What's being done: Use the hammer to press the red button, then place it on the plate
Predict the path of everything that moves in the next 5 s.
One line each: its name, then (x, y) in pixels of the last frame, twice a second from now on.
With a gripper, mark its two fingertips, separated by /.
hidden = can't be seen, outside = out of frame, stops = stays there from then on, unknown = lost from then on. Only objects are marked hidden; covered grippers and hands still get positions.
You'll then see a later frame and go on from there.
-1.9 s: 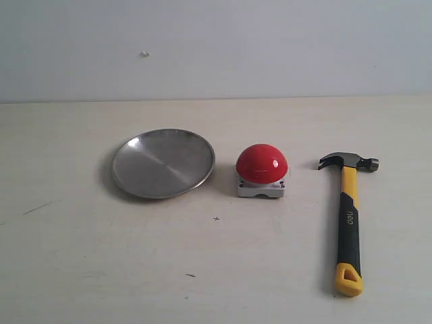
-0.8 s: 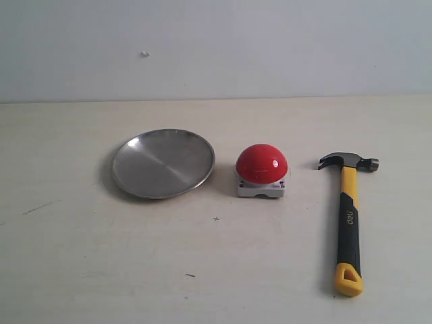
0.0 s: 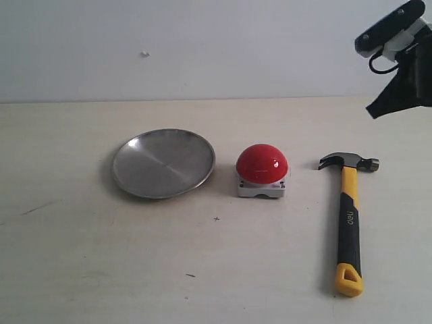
yellow and black claw hammer: (349, 220) (349, 220) (349, 220) (349, 220) (349, 220) (349, 220) (349, 220) (350, 219) (353, 215) (359, 203) (364, 177)
robot's right gripper: (425, 81)/(425, 81) (317, 103)/(317, 103) (369, 128)/(369, 128) (371, 182)/(371, 182) (344, 169)/(367, 177) (332, 174)/(357, 180) (338, 183)/(364, 188) (336, 189)/(362, 194) (338, 186)/(356, 189) (341, 167)/(359, 170) (339, 132)/(358, 134)

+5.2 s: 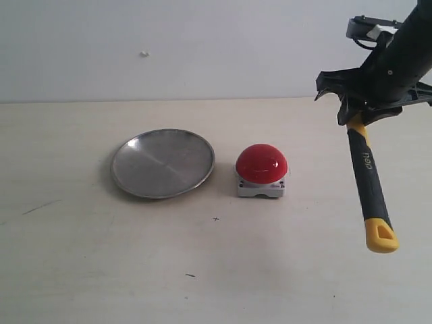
yellow and black claw hammer: (367, 163) (379, 142) (364, 127) (365, 121) (364, 119) (365, 119) (364, 119) (344, 119) (297, 126) (249, 135) (220, 146)
robot's left gripper: outside outside outside (235, 129)/(235, 129) (324, 116)/(369, 115) (362, 142)/(411, 140) (373, 145)/(402, 142) (347, 153)/(368, 154) (288, 136)/(306, 138) (245, 144)/(263, 151) (198, 162)/(217, 171)
robot's right gripper: (338, 120)/(358, 122) (350, 90)/(370, 90) (324, 81)/(342, 83) (326, 71)/(345, 73) (326, 69)/(345, 70) (326, 68)/(345, 69) (327, 67)/(345, 68) (319, 84)/(350, 87) (370, 59)/(407, 60) outside outside

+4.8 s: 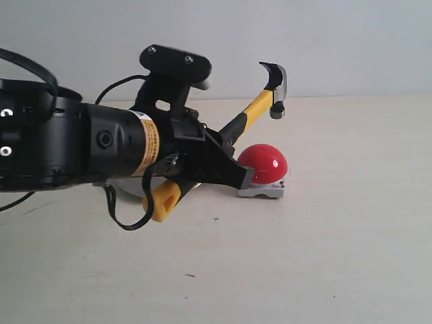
yellow and black claw hammer: (221, 140) (219, 156) (217, 159) (200, 175) (204, 175) (209, 161) (167, 78) (124, 80) (136, 131) (148, 149) (151, 153)
robot's left gripper: (216, 148)/(234, 156) (213, 162)/(230, 172) (211, 165)/(229, 176) (195, 178)/(211, 188) (203, 115)/(220, 122) (201, 163)/(218, 170) (162, 87)/(181, 91) (124, 94)/(136, 90) (140, 146)/(151, 141) (149, 160)/(159, 154) (150, 164)/(161, 158)

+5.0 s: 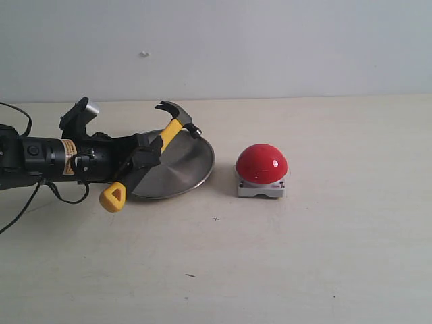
yellow and black claw hammer: (151, 153) (155, 149) (155, 151) (155, 165) stops
robot's left gripper: (150, 164)/(161, 158) (155, 161)/(165, 154) (155, 164)/(165, 158) (150, 175)/(163, 169) (138, 167)/(165, 157) (119, 118)/(120, 118) (39, 102)/(39, 102) outside outside outside outside

